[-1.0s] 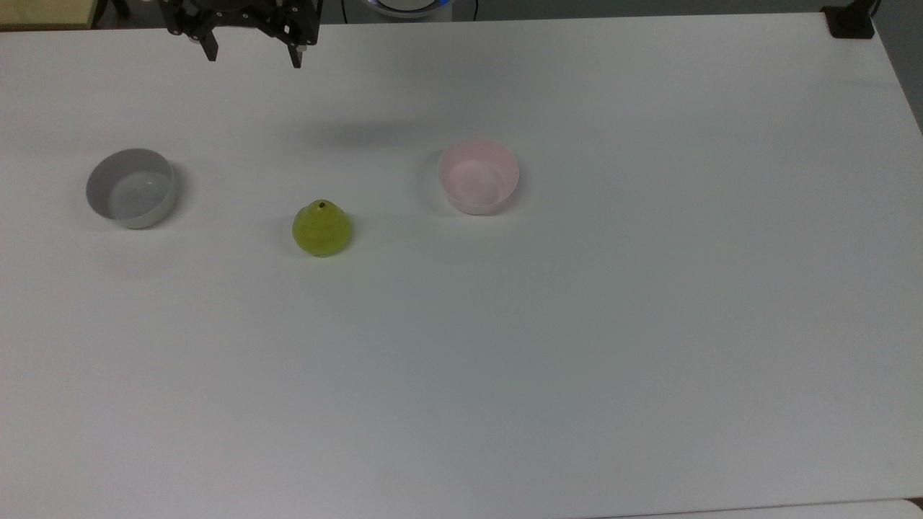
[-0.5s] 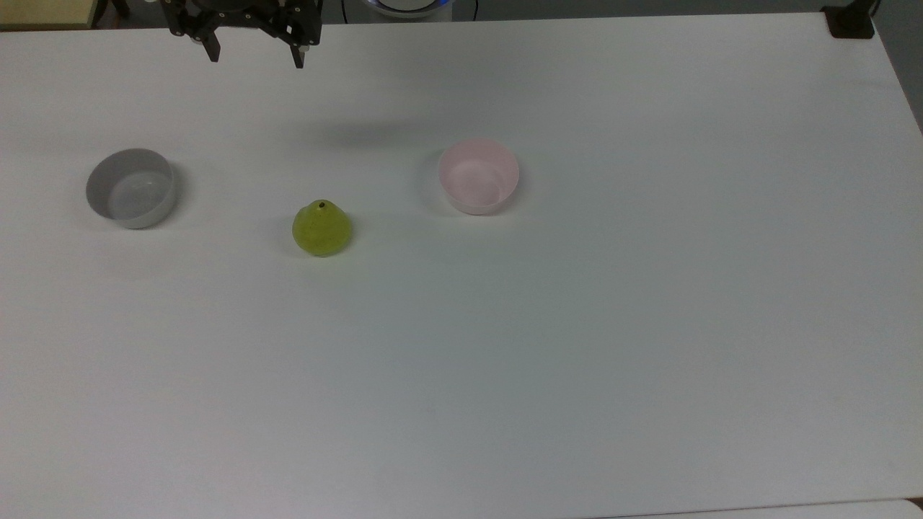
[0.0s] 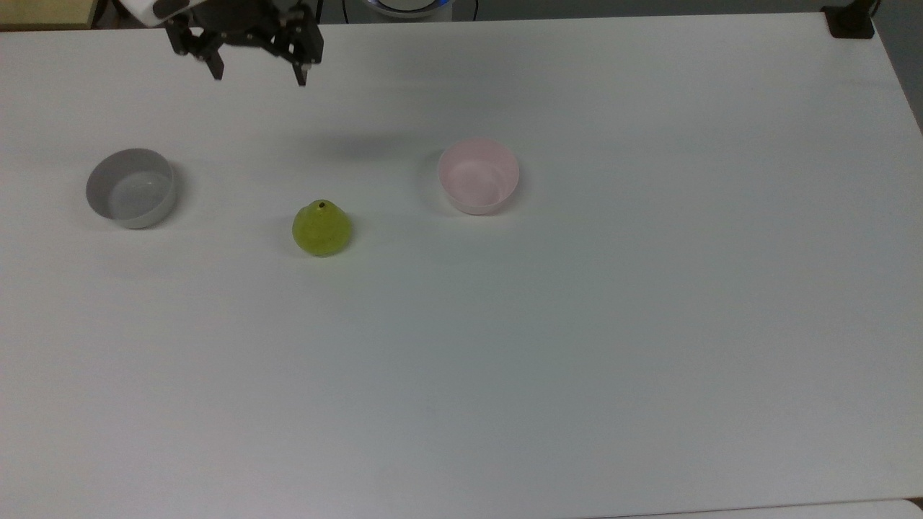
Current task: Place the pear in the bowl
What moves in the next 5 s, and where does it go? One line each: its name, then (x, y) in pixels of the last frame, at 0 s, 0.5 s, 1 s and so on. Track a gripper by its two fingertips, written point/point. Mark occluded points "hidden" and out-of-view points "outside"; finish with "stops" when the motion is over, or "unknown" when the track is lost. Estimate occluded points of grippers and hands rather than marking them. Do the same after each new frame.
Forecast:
green pear: (322, 228) (322, 228) (322, 228) (315, 226) (310, 221) (315, 193) (405, 161) (492, 157) (496, 174) (485, 179) (485, 179)
gripper: (225, 74)/(300, 80) (232, 176)/(301, 178) (289, 222)/(353, 218) (279, 224)/(341, 219) (285, 225)/(338, 220) (270, 185)/(329, 182) (387, 162)/(444, 151) (465, 161)/(516, 147) (476, 174)/(522, 159) (470, 177)/(524, 159) (436, 146)/(502, 139)

